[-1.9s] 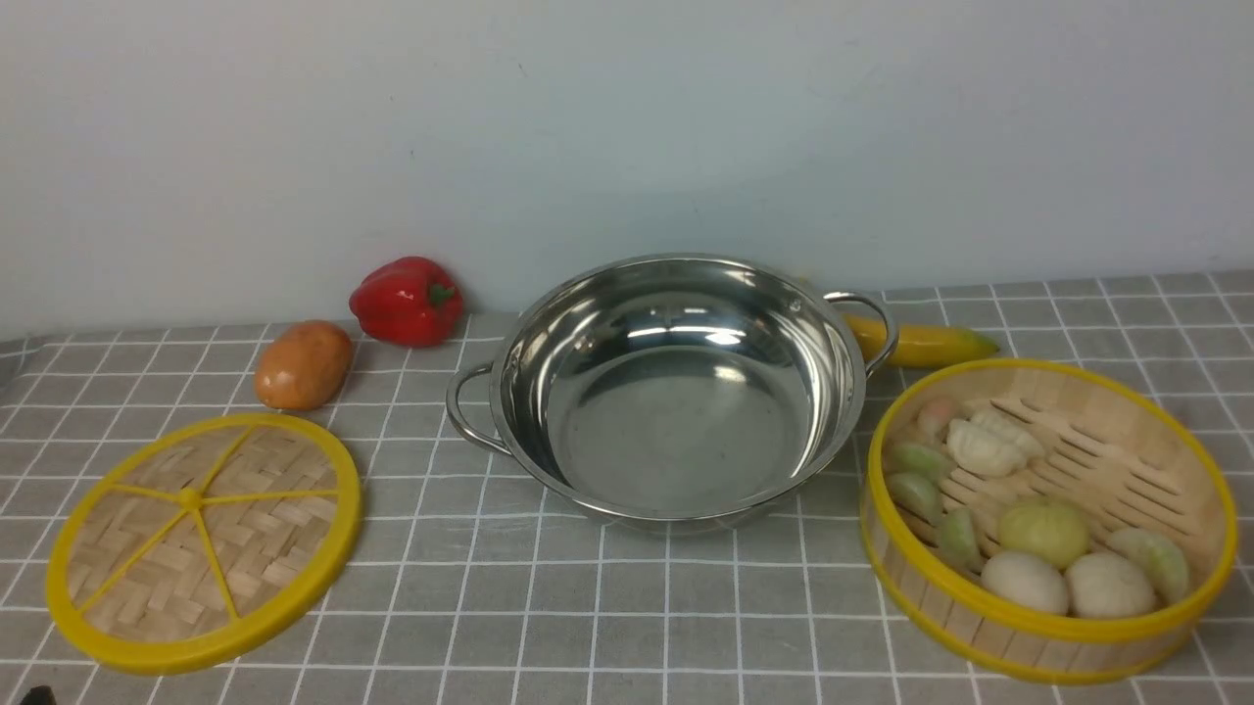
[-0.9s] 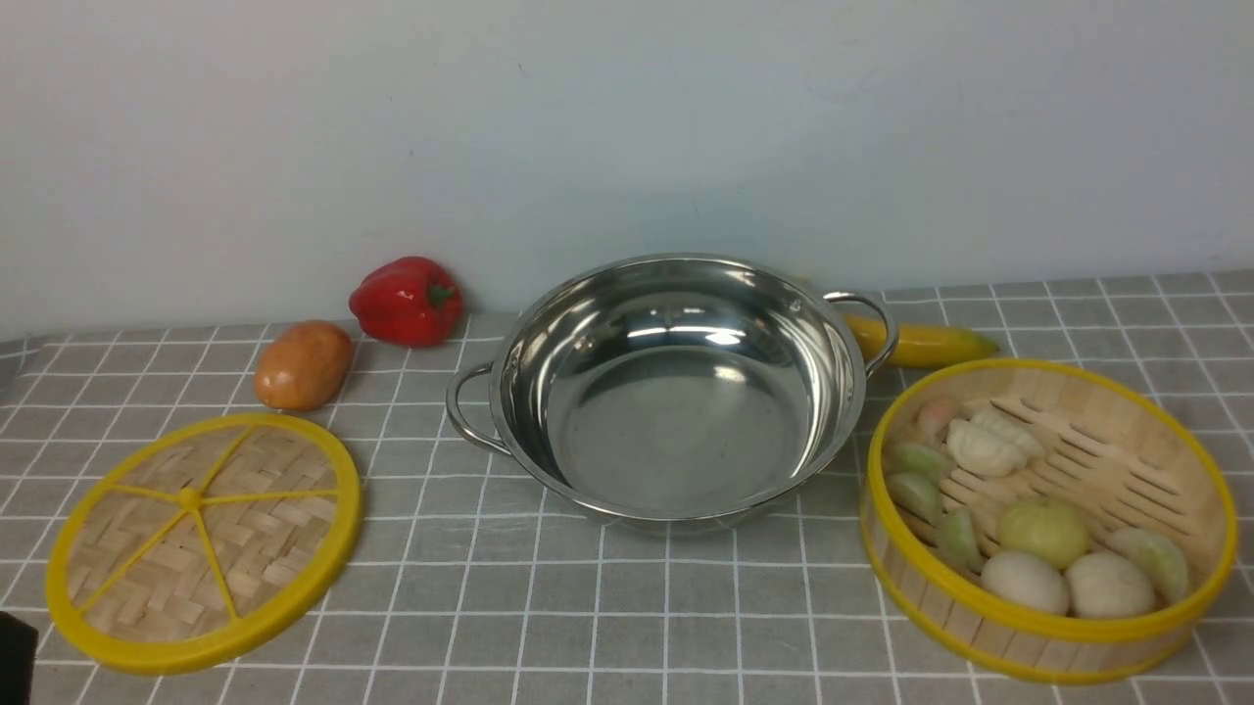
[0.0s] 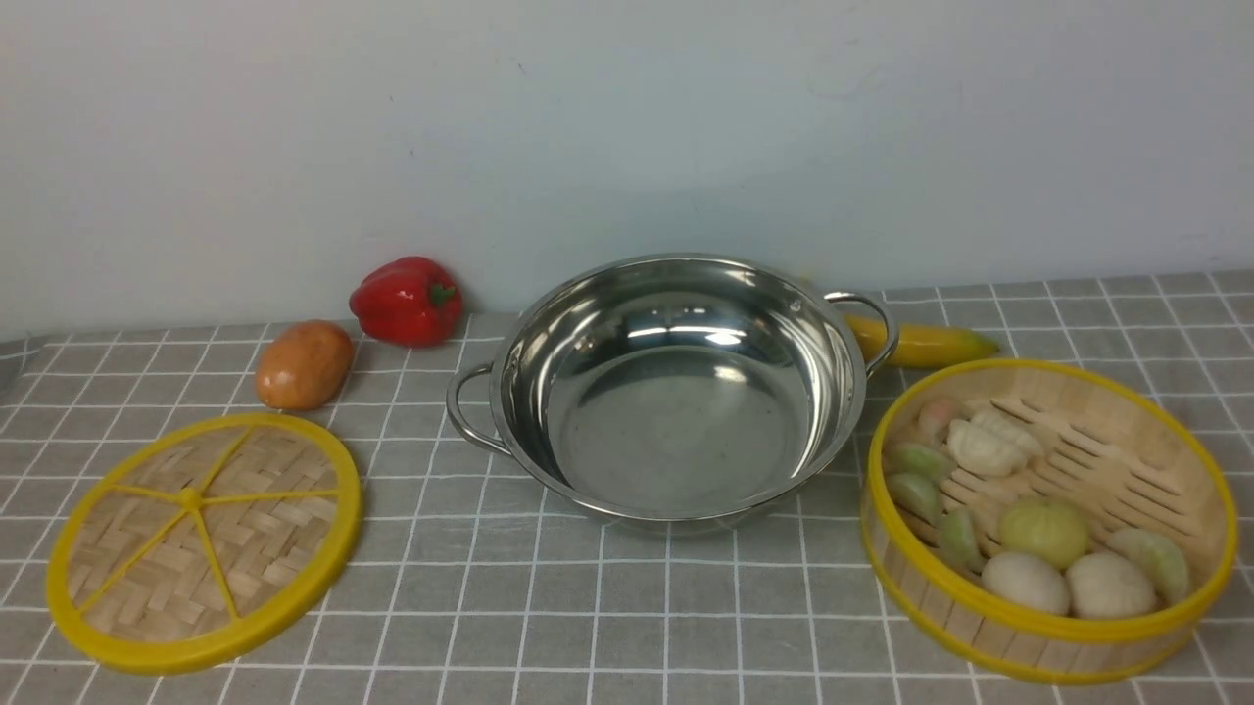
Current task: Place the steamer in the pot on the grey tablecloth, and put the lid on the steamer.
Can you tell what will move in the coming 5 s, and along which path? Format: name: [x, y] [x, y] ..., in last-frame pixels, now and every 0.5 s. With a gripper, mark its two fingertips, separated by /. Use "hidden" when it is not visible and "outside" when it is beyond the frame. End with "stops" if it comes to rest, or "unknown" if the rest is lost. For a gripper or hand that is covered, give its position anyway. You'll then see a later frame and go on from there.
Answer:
bamboo steamer with dumplings: [1048, 517] [1048, 517] [1048, 517] [1048, 517] [1048, 517] [1048, 517] [1048, 517] [1050, 516] [1068, 506] [947, 444] [781, 372]
robot's left gripper: outside outside outside/[42, 453] outside [140, 494]/[181, 487] [206, 506]/[246, 504] [285, 531]/[321, 542] [155, 536]/[201, 542] [152, 535]/[199, 541] stops
robot's right gripper: outside outside outside outside outside [1210, 473]/[1251, 480] [1185, 472]/[1225, 480] [1200, 477]/[1240, 484] [1215, 506]/[1226, 508] [1231, 367]/[1243, 368] [839, 243]/[848, 242]

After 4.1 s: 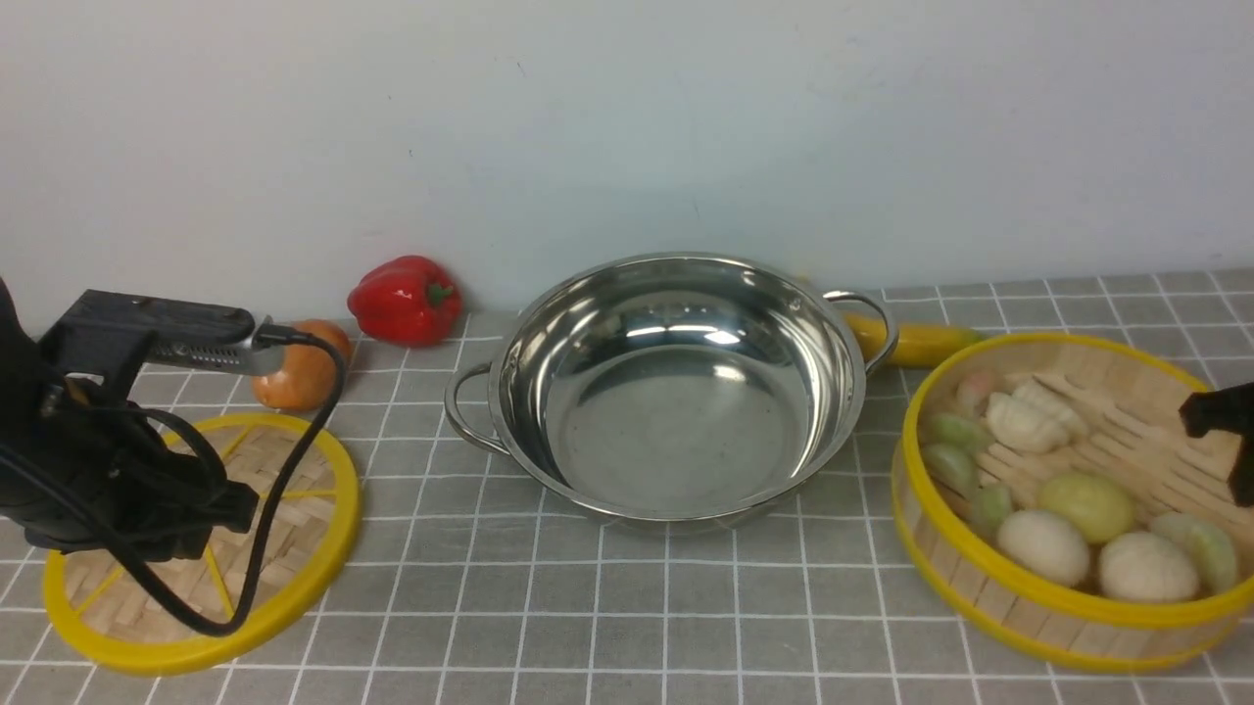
bamboo steamer with dumplings: [1080, 501] [914, 430] [748, 358] [680, 342] [678, 364] [676, 382] stops
yellow-rimmed woven bamboo lid: [204, 542] [204, 542] [204, 542] [204, 542] [204, 542] [204, 542] [204, 542] [203, 541] [233, 523] [400, 455] [567, 386]
robot's left gripper: [153, 534]/[199, 541] [145, 532]/[192, 540] [145, 532]/[191, 540] [145, 529]/[192, 537] [154, 501]/[200, 509] [137, 451]/[184, 454] [110, 492]/[154, 485] [164, 487]/[202, 483] [174, 483]/[194, 481] [300, 218]/[320, 222] [658, 290]/[674, 301]
robot's right gripper: [1239, 498]/[1250, 499] [1163, 310]/[1175, 310] [811, 256]/[819, 255] [793, 325]/[801, 324] [796, 348]/[805, 347] [759, 308]/[815, 304] outside outside outside outside outside

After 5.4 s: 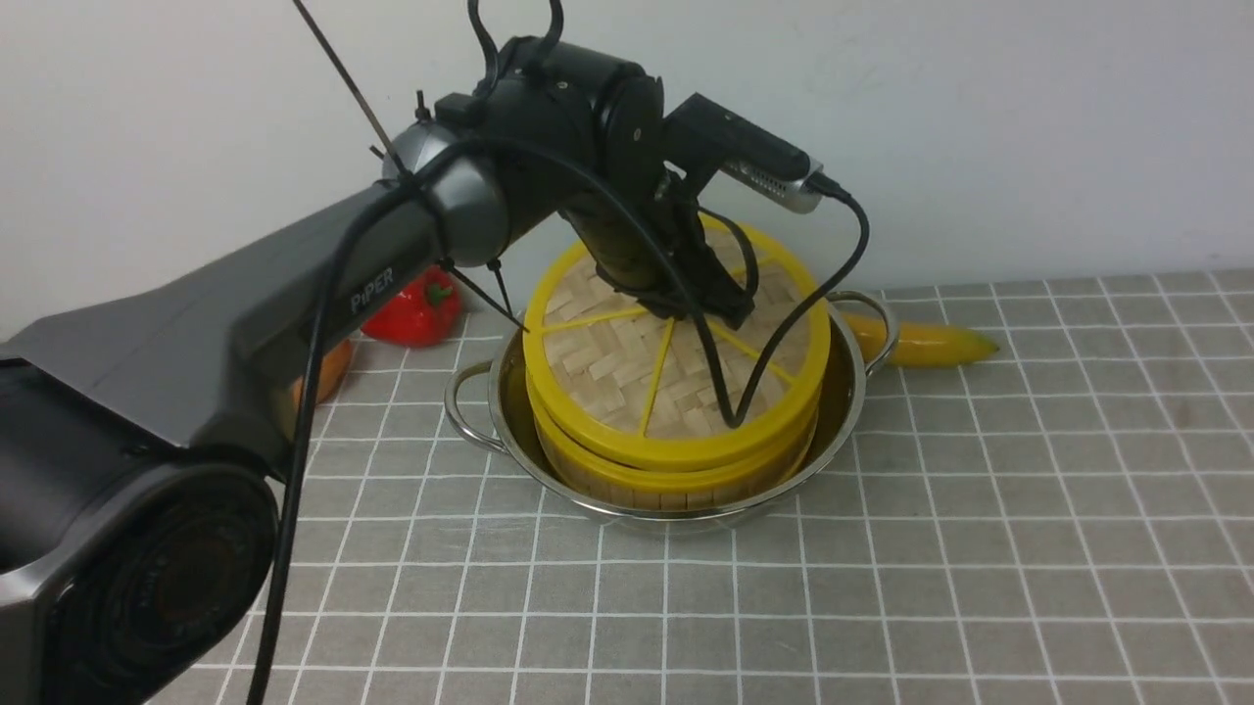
yellow-rimmed woven bamboo lid: [676, 341] [674, 357] stops
robot's left gripper: [673, 297]/[689, 307] [670, 318]/[685, 328] [671, 317]/[687, 327] [590, 164]/[659, 215] outside outside outside outside outside outside outside

